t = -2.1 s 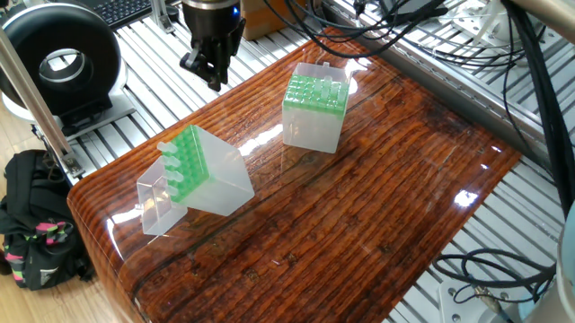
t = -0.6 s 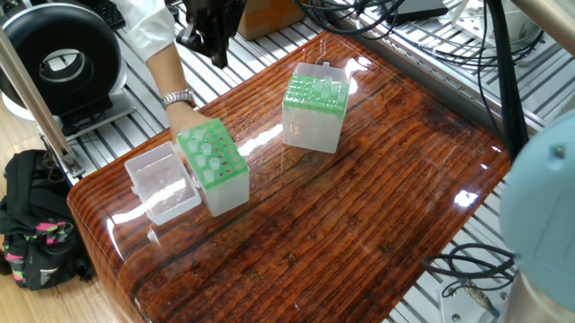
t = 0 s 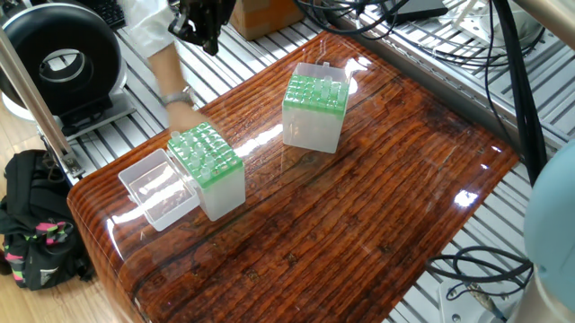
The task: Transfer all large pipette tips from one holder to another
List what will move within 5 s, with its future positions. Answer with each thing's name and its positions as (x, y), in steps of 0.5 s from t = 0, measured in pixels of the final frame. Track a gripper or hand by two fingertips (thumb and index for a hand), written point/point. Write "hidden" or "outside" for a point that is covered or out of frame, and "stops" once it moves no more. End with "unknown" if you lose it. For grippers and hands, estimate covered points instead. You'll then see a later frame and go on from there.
translucent tip holder with green rack: (315, 108) (315, 108) (316, 107) (317, 105) (322, 102) (340, 88) stops
large clear pipette tip: (324, 99) (324, 99) (325, 97) (326, 95) (329, 92) (340, 82) stops
human hand with wristwatch: (180, 149)/(218, 142) (243, 121)/(258, 107) (272, 118)/(281, 99) (293, 123)/(301, 97) (296, 120)/(305, 93) (311, 107)/(320, 79) (247, 133)/(276, 123) (195, 155)/(241, 158) stops
gripper: (210, 54)/(211, 53) (205, 51)/(205, 51) (199, 52)/(199, 52) (193, 56)/(194, 55) (191, 61)/(191, 60) (189, 65)/(190, 65) (189, 67)/(190, 67) (187, 68)/(187, 67) (187, 74)/(187, 74) (200, 80)/(200, 80) (222, 70)/(223, 70)

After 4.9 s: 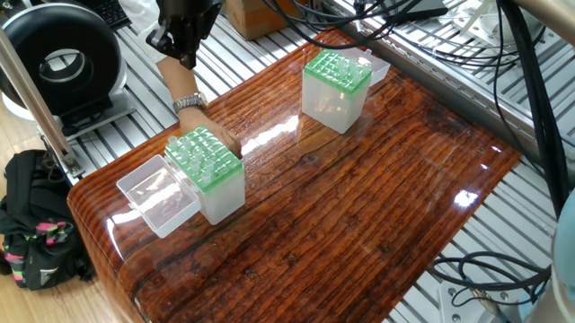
gripper: (200, 80)/(201, 80) (224, 70)/(225, 70) (270, 77)/(271, 77) (301, 84)/(302, 84) (304, 86)/(304, 85) (299, 93)/(300, 93) (287, 99)/(288, 99) (310, 93)/(311, 91) (328, 80)/(329, 76) (328, 81)/(330, 77) (333, 73)/(340, 61)

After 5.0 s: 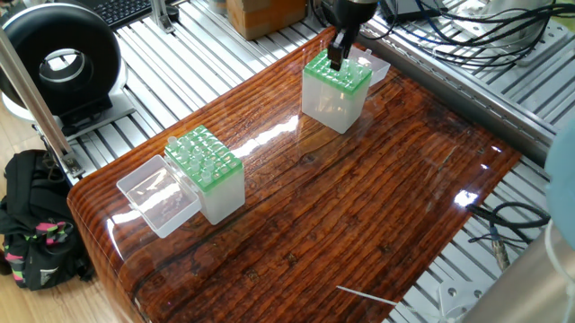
gripper: (332, 71)/(339, 59) (324, 58)/(332, 49) (324, 56)/(332, 48) (330, 65)/(338, 57) (334, 68)/(342, 60) (335, 67)/(342, 59) (334, 67)/(342, 60) (334, 69)/(341, 62) stops

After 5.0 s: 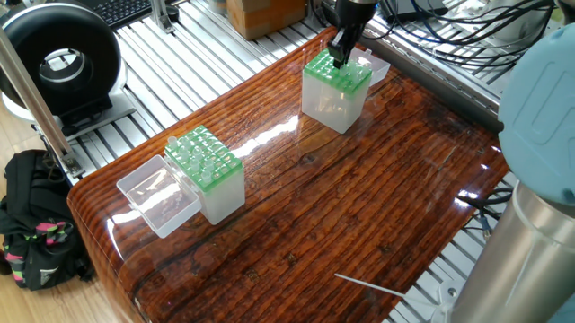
translucent tip holder with green rack: (340, 87) (340, 87) (339, 87) (339, 87) (339, 87) (336, 89) (331, 91) (328, 95) (329, 100) (329, 100) (331, 94)
large clear pipette tip: (338, 81) (338, 81) (338, 80) (336, 78) (336, 78) (335, 71) (333, 62) stops
gripper: (334, 67)/(337, 65) (336, 63)/(336, 63) (338, 59)/(339, 59) (339, 54)/(339, 54) (335, 47)/(335, 47) (333, 43)/(333, 43) (332, 43)/(333, 42) (336, 42)/(336, 41) (339, 41)/(340, 41) (338, 44)/(338, 44) (333, 46)/(333, 46)

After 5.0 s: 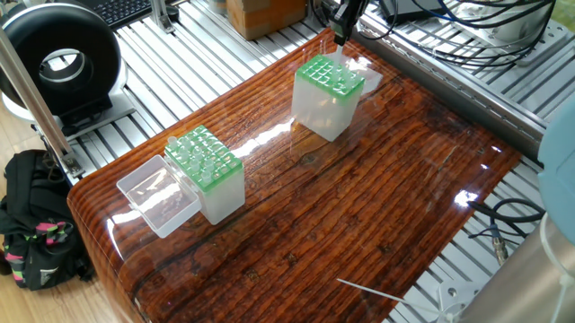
translucent tip holder with green rack: (331, 94) (331, 94) (331, 94) (331, 94) (328, 93) (322, 91) (315, 89) (313, 87) (318, 90) (327, 91) (330, 93)
large clear pipette tip: (337, 63) (337, 63) (337, 63) (337, 63) (333, 63) (324, 64) (314, 65) (314, 64) (320, 68) stops
gripper: (332, 46)/(333, 46) (329, 47)/(329, 47) (327, 49)/(327, 48) (326, 50)/(326, 50) (323, 51)/(324, 51) (319, 49)/(319, 48) (317, 46)/(317, 45) (318, 46)/(318, 45) (325, 50)/(325, 50) stops

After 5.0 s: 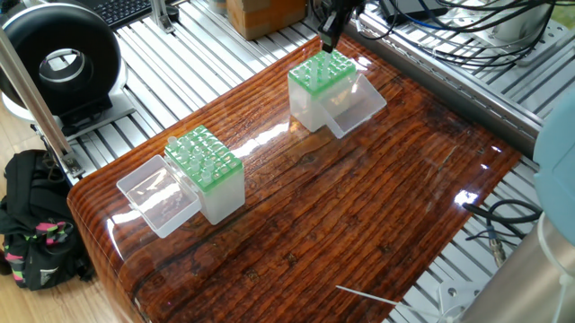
translucent tip holder with green rack: (330, 93) (330, 93) (328, 92) (328, 92) (323, 90) (322, 90) (320, 88) (312, 85) stops
large clear pipette tip: (322, 69) (322, 69) (320, 66) (320, 66) (319, 67) (317, 69) (314, 71) (302, 74) (302, 74) (311, 66) (311, 66)
gripper: (325, 50)/(325, 50) (322, 48)/(323, 48) (320, 48)/(321, 48) (322, 49)/(322, 49) (318, 51)/(318, 51) (307, 56)/(307, 55) (304, 56)/(305, 56) (309, 52)/(309, 52) (314, 48)/(314, 48) (319, 45)/(319, 44) (323, 42)/(324, 41)

